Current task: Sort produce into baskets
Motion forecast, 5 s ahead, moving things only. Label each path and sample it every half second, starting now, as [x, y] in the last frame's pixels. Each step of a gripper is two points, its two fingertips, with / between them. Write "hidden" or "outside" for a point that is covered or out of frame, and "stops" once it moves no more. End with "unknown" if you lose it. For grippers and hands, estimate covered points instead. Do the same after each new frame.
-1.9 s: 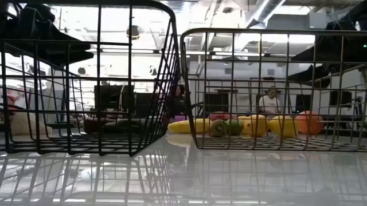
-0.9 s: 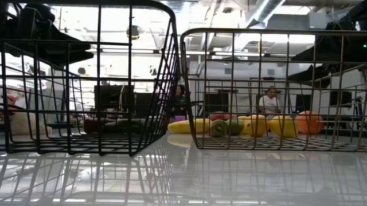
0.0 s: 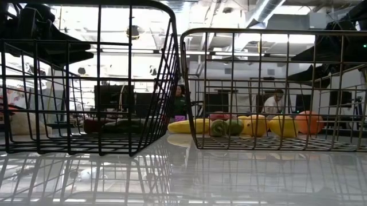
robot's left gripper: [92, 55]/[90, 48] [92, 55]/[90, 48] [93, 54]/[90, 48] [93, 46]/[90, 37] [93, 54]/[89, 48] [93, 47]/[92, 38] [92, 36]/[94, 27] [108, 39]/[112, 36] [110, 45]/[114, 42] [106, 51]/[111, 48] [105, 52]/[111, 51]
robot's right gripper: [290, 63]/[286, 81] [290, 63]/[286, 81] [290, 63]/[286, 81] [288, 61]/[285, 79] [286, 33]/[281, 56] [283, 36]/[281, 59] [273, 35]/[276, 51] [247, 66]/[254, 71] [230, 92]/[239, 93] [219, 106]/[228, 105] [221, 121]/[230, 119]

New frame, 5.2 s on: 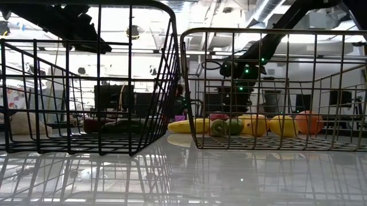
smaller red tomato: [228, 122] [229, 119] [229, 46] [240, 53] [249, 79] [258, 105] [264, 120] [264, 120] [264, 120] [249, 120] [219, 119]
large red tomato: [218, 121] [218, 121] [218, 121] [218, 121] [218, 121] [218, 121] [219, 103] [221, 58] [245, 33] [270, 112] [302, 122]
robot's left gripper: [105, 53]/[111, 51] [106, 52]/[111, 50] [108, 45]/[114, 43] [108, 45]/[113, 44] [108, 45]/[114, 43] [109, 45]/[114, 43] stops
robot's right gripper: [224, 124]/[232, 122] [226, 116]/[233, 115] [229, 33]/[223, 56] [237, 41]/[234, 65] [223, 68]/[229, 79] [214, 112]/[222, 114] [218, 123]/[224, 123] [216, 40]/[215, 55] [247, 28]/[240, 52] [232, 62]/[235, 68] [242, 113]/[247, 114]

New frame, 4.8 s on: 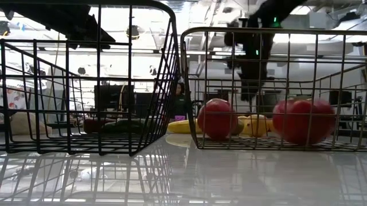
smaller red tomato: [217, 119] [221, 120] [221, 120] [217, 119] [211, 118] stops
yellow lemon: [245, 125] [245, 125] [237, 78] [242, 78] [243, 120] [227, 123] [232, 125] stops
orange fruit: hidden hidden hidden hidden hidden hidden hidden hidden [265, 53] [274, 72] [278, 118]
robot's right gripper: [243, 102]/[249, 103] [240, 126]/[244, 125] [238, 114]/[242, 114] [242, 28]/[236, 52] [248, 69]/[251, 77] [290, 106]/[303, 102] [299, 120]/[312, 112] [301, 120]/[310, 113] [260, 44]/[259, 63] [270, 41]/[270, 63] [263, 94]/[278, 89]

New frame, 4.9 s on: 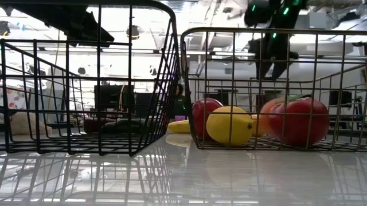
dark purple avocado: hidden hidden hidden hidden hidden hidden hidden hidden hidden [254, 67] [259, 99]
robot's right gripper: [259, 85]/[273, 83] [274, 113]/[291, 108] [275, 115]/[293, 110] [267, 117]/[284, 112] [251, 102]/[266, 99] [270, 126]/[284, 120] [271, 118]/[284, 112] [285, 123]/[299, 118] [276, 112]/[286, 111] [256, 36]/[256, 57] [254, 47]/[256, 67]

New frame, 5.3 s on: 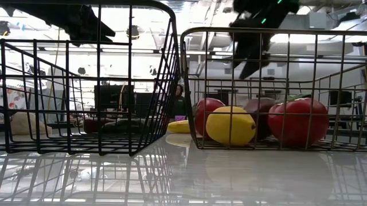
smaller red tomato: [212, 118] [219, 118] stops
orange carrot: hidden hidden hidden hidden [189, 76] [146, 32] [115, 84] [108, 126] stops
robot's right gripper: [231, 69]/[239, 80] [204, 105]/[217, 105] [195, 124]/[210, 123] [203, 125]/[209, 123] [192, 65]/[194, 67] [157, 25]/[157, 31] [166, 51]/[170, 60] [190, 91]/[193, 96] [189, 115]/[191, 118] [191, 124]/[193, 123] [193, 83]/[194, 84]

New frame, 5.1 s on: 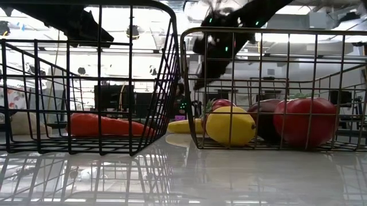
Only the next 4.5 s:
yellow corn cob: [192, 126] [191, 126] [180, 93] [164, 39] [126, 110] [116, 124] stops
white garlic bulb: [28, 125] [28, 125] [28, 125] [28, 125] [28, 125] [28, 125] [28, 125] [28, 125] [30, 125] [38, 125]
robot's left gripper: [109, 46]/[113, 41] [109, 46]/[113, 41] [109, 46]/[113, 41] [111, 42]/[114, 37] [111, 52]/[114, 45] [88, 64]/[90, 54] [61, 64]/[62, 58] [42, 74]/[41, 69] [34, 101]/[25, 102] [32, 118]/[20, 126]
robot's right gripper: [195, 92]/[196, 92] [196, 127]/[197, 128] [197, 123]/[198, 123] [170, 48]/[170, 53] [159, 39]/[159, 46] [174, 51]/[175, 56] [185, 44]/[187, 49] [189, 48]/[190, 52] [188, 47]/[189, 52] [187, 46]/[189, 50]

